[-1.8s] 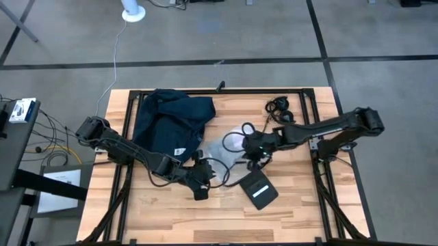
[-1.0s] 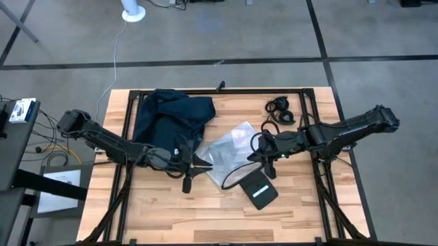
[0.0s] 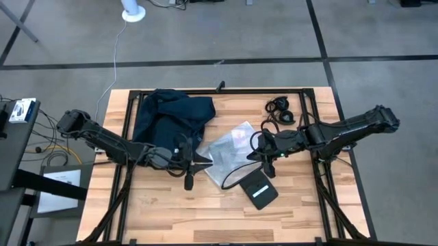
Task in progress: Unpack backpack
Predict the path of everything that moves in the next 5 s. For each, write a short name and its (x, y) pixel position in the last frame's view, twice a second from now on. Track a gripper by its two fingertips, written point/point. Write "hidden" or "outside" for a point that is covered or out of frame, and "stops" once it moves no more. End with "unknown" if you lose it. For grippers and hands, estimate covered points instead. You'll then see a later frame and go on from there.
left gripper: (213, 165)/(213, 162) (213, 165)/(213, 162) (213, 165)/(213, 162) (211, 168)/(210, 165) (209, 170)/(209, 167) (209, 169)/(209, 167) (208, 174)/(208, 172) (204, 181)/(204, 179) (202, 179)/(202, 177) (205, 170)/(204, 168) (205, 171)/(204, 169)
right gripper: (247, 159)/(246, 157) (247, 161)/(246, 159) (247, 161)/(246, 159) (255, 166)/(255, 163) (257, 170)/(256, 167) (248, 175)/(247, 172) (236, 172)/(235, 169) (231, 160)/(230, 157) (239, 156)/(239, 154) (235, 179)/(234, 177) (234, 176)/(233, 172)

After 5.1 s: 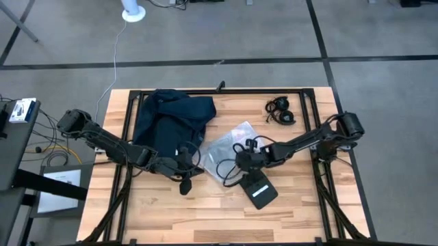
right gripper: (234, 174)/(233, 169) (234, 168)/(233, 164) (238, 171)/(237, 167) (249, 180)/(248, 178) (272, 165)/(271, 162) (277, 142)/(276, 138) (275, 142)/(273, 137) (257, 163)/(256, 157) (237, 179)/(236, 173) (229, 177)/(230, 169) (226, 174)/(227, 165)

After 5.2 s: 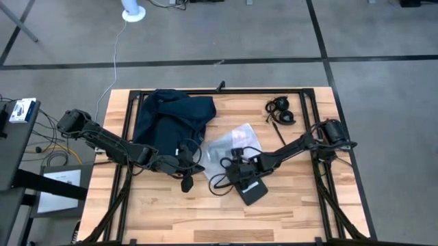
translucent mesh zipper pouch: (232, 155) (232, 154) (232, 154) (232, 154) (232, 154) (232, 154) (232, 154) (232, 154) (236, 155) (242, 156) (243, 155)
black case with white label: (248, 186) (248, 184) (248, 184) (248, 184) (248, 184) (248, 184) (248, 184) (248, 184) (251, 184) (258, 185) (262, 185)
dark item in plastic wrap: hidden hidden (246, 180) hidden (286, 129) stops
left gripper: (205, 169)/(205, 167) (205, 169)/(205, 167) (205, 169)/(205, 167) (205, 169)/(205, 167) (205, 169)/(205, 167) (204, 161)/(204, 159) (203, 153)/(203, 150) (203, 144)/(202, 141) (208, 150)/(207, 146) (216, 154)/(215, 150) (217, 155)/(217, 151)
right gripper: (225, 173)/(226, 163) (230, 173)/(230, 167) (247, 174)/(246, 168) (273, 144)/(272, 138) (276, 126)/(279, 121) (268, 141)/(270, 136) (260, 155)/(261, 150) (253, 170)/(253, 165) (240, 179)/(240, 174) (239, 174)/(240, 169) (237, 169)/(239, 163)

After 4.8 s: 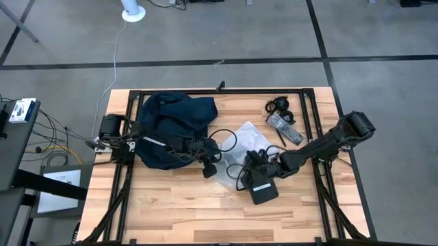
small black and silver gadget: hidden hidden hidden hidden hidden hidden hidden hidden (259, 123) (256, 114) (249, 113)
left gripper: (218, 155)/(217, 151) (217, 155)/(216, 151) (218, 156)/(217, 152) (219, 162)/(219, 158) (219, 167)/(219, 163) (219, 168)/(218, 164) (218, 168)/(217, 164) (218, 168)/(217, 164) (218, 169)/(217, 165) (216, 171)/(216, 168) (217, 175)/(217, 173)
right gripper: (241, 171)/(243, 165) (230, 167)/(234, 160) (223, 164)/(227, 156) (221, 164)/(226, 155) (222, 164)/(225, 154) (223, 162)/(226, 153) (231, 154)/(234, 146) (244, 141)/(247, 134) (257, 128)/(261, 122) (257, 117)/(259, 111) (251, 116)/(249, 109)

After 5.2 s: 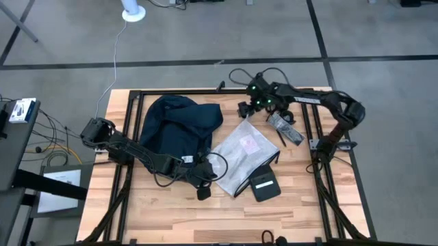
translucent mesh zipper pouch: (243, 158) (243, 158) (243, 158) (243, 158) (243, 158) (247, 169) (248, 173) (248, 174) (248, 175) (240, 159) (239, 155)
black case with white label: (264, 183) (264, 183) (264, 183) (264, 183) (264, 183) (272, 196) (276, 201) (277, 208) (279, 216) stops
left gripper: (217, 177)/(217, 175) (216, 177)/(216, 175) (217, 174)/(217, 172) (218, 169)/(217, 166) (217, 167)/(217, 164) (216, 167)/(216, 164) (216, 167)/(216, 164) (217, 167)/(216, 164) (217, 167)/(216, 164) (217, 185)/(216, 182) (212, 187)/(212, 180)
right gripper: (248, 115)/(246, 109) (263, 113)/(258, 106) (272, 137)/(269, 130) (264, 166)/(262, 160) (253, 177)/(251, 172) (257, 190)/(256, 187) (260, 194)/(259, 190) (257, 188)/(256, 184) (254, 180)/(253, 178) (238, 170)/(237, 167) (235, 165)/(235, 162)

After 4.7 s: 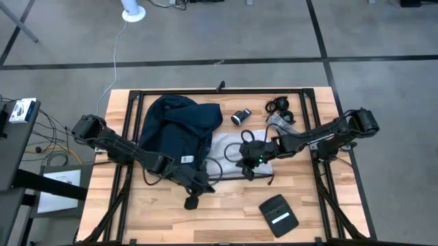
left gripper: (215, 192)/(214, 189) (211, 183)/(210, 174) (211, 170)/(214, 158) (214, 166)/(217, 153) (216, 166)/(218, 152) (215, 166)/(218, 155) (213, 167)/(217, 156) (212, 167)/(214, 156) (211, 167)/(213, 157) (210, 170)/(213, 159) (208, 178)/(212, 167)
right gripper: (236, 166)/(235, 163) (235, 165)/(234, 162) (237, 169)/(237, 166) (238, 178)/(237, 174) (228, 170)/(228, 164) (223, 159)/(224, 152) (223, 152)/(223, 146) (225, 157)/(225, 152) (236, 165)/(236, 162) (261, 153)/(261, 150) (270, 126)/(269, 122)

